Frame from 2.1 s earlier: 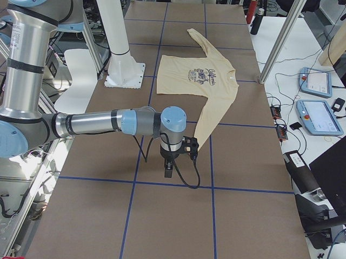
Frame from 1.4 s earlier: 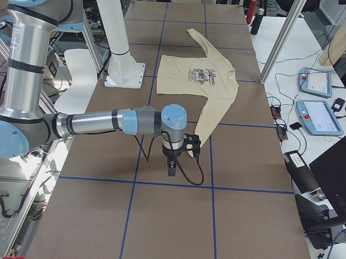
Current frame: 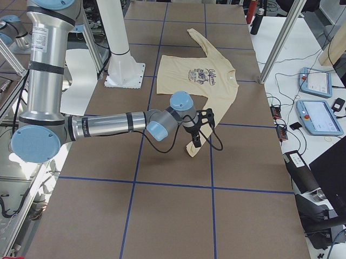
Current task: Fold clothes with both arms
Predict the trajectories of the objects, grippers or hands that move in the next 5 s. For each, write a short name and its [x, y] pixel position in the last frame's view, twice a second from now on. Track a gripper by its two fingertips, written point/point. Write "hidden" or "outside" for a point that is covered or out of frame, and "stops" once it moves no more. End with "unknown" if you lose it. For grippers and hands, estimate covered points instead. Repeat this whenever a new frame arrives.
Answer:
pale yellow long-sleeve shirt: [202, 83] [202, 83] [202, 83] [202, 83] [202, 83] [202, 83] [202, 83] [202, 82] [202, 81] [201, 78] [200, 76]
robot's right gripper: [197, 130]/[199, 145] [195, 140]/[197, 154] [194, 148]/[195, 157] [195, 151]/[196, 159] [195, 152]/[196, 157] [194, 152]/[195, 158] [194, 153]/[194, 157] [196, 147]/[196, 147] [208, 115]/[208, 115] [221, 75]/[221, 75] [228, 46]/[228, 46]

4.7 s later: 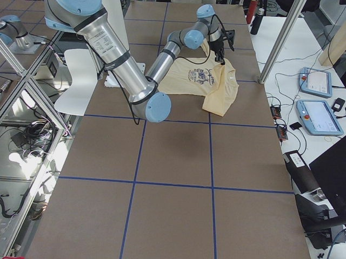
robot's left gripper: outside outside outside outside outside outside [199, 2]/[193, 7] [196, 14]/[192, 19] [193, 22]/[189, 26] [191, 27]/[187, 31] [190, 30]/[188, 33]
robot's right gripper: [224, 64]/[224, 64] [227, 40]/[227, 40] [222, 31]/[222, 31] [223, 19]/[220, 24] [223, 20]/[219, 27] [219, 39]/[217, 47] [209, 67]/[211, 76] [201, 95]/[205, 107] [196, 109]/[200, 122] stops

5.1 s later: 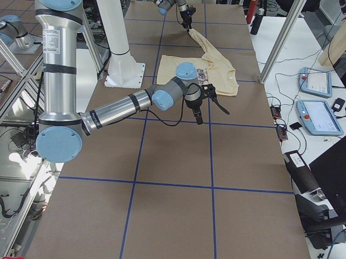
robot's left gripper: [190, 30]/[188, 33] [190, 30]/[188, 33] [189, 30]/[187, 32] [189, 31]/[188, 31] [192, 33]/[192, 33] [206, 38]/[206, 38] [211, 43]/[211, 43] [206, 65]/[206, 65] [203, 75]/[202, 77] [201, 68]/[200, 76] [192, 54]/[189, 59]
robot's right gripper: [196, 110]/[200, 123] [196, 110]/[200, 124] [196, 110]/[200, 124] [196, 110]/[200, 123] [197, 110]/[201, 123] [197, 110]/[201, 123] [197, 110]/[201, 123] [197, 110]/[201, 123] [198, 109]/[202, 123] [202, 95]/[205, 109] [189, 80]/[189, 92]

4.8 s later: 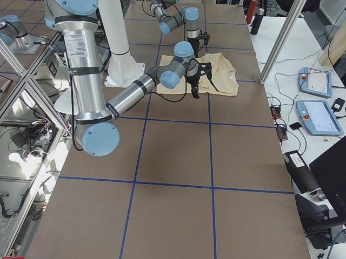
robot's left gripper: [196, 60]/[193, 66] [185, 46]/[181, 52] [172, 48]/[170, 53] [167, 52]/[165, 57] [164, 55]/[163, 58] stops
robot's right gripper: [197, 85]/[198, 98] [175, 75]/[173, 86] [166, 75]/[163, 86] [165, 76]/[162, 86] [165, 76]/[162, 86] [164, 76]/[161, 86] [164, 76]/[161, 86] [164, 76]/[161, 86] [161, 79]/[158, 89] [160, 82]/[158, 87] [161, 86]/[160, 90]

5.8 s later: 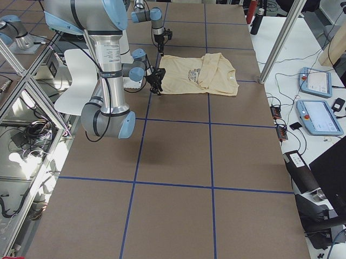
pale yellow long-sleeve shirt: [198, 75] [198, 75] [198, 75] [198, 75] [196, 74] [189, 71] [182, 68] [186, 69] [191, 71] [193, 72] [194, 73]
robot's left gripper: [162, 57]/[162, 57] [162, 57]/[162, 57] [162, 57]/[162, 57] [162, 56]/[162, 57] [162, 56]/[162, 56] [157, 42]/[157, 42] [150, 30]/[150, 30] [166, 38]/[166, 38] [189, 34]/[189, 34] [199, 39]/[199, 39] [203, 48]/[203, 48]
robot's right gripper: [162, 91]/[160, 95] [161, 91]/[160, 94] [161, 91]/[159, 94] [160, 92]/[159, 94] [160, 92]/[160, 92] [160, 79]/[160, 79] [148, 65]/[148, 65] [166, 64]/[166, 64] [193, 63]/[193, 63] [210, 68]/[210, 68] [214, 78]/[214, 78]

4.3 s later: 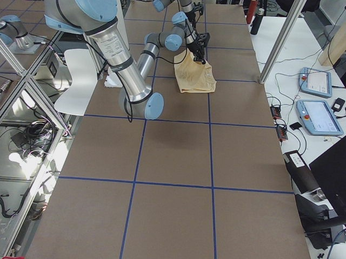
robot's left gripper: [195, 35]/[195, 35] [201, 44]/[201, 44] [204, 48]/[203, 49] [202, 35]/[198, 42] [202, 11]/[196, 18] outside outside outside stops
robot's right gripper: [204, 64]/[204, 64] [213, 73]/[213, 73] [215, 78]/[214, 81] [216, 74]/[215, 84] [211, 90]/[213, 101] [198, 130]/[204, 144] [172, 160]/[175, 178] [161, 170]/[161, 190] stops

